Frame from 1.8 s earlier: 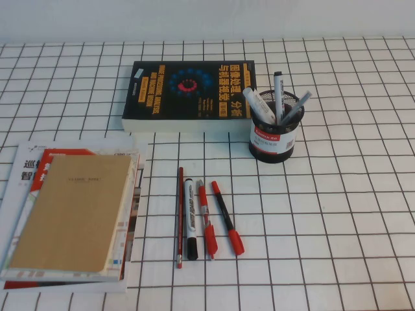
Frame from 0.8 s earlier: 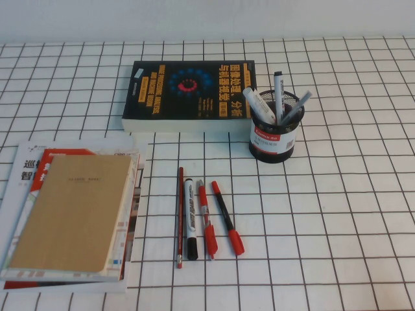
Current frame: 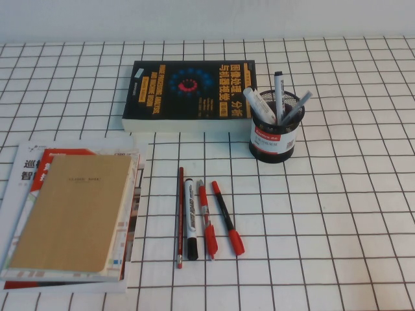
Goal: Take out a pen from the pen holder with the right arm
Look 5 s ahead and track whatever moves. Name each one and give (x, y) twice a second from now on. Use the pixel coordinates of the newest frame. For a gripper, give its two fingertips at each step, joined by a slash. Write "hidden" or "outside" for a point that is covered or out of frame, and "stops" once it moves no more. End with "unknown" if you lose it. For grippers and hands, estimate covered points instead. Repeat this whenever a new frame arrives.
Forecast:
black robot gripper: outside outside outside (354, 109)/(383, 107) (336, 96)/(359, 102) (322, 97)/(343, 103) (307, 98)/(328, 104) (299, 95)/(319, 101) (299, 87)/(320, 93) (296, 87)/(315, 93) (302, 90)/(309, 93)

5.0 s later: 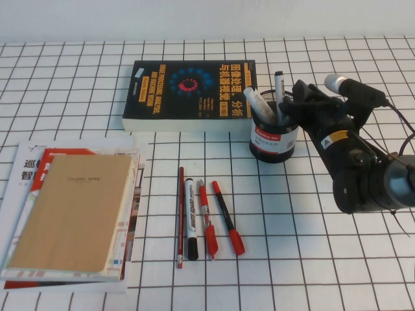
gray pen: (287, 118) (287, 106) (296, 94) (330, 110) (318, 208) (268, 213) (244, 212) stops
black pen with red cap: (228, 218) (228, 218) (228, 218) (228, 218) (228, 218) (228, 218) (228, 218) (223, 219) (217, 221) stops
black robot gripper: (302, 90)/(309, 93) (303, 73)/(310, 76) (311, 55)/(318, 58) (333, 62)/(340, 63) (296, 157)/(304, 156) (246, 174)/(254, 172) (226, 177)/(234, 175) (218, 180)/(231, 177) (223, 168)/(246, 165) (282, 173)/(306, 186) (347, 214)/(367, 244)

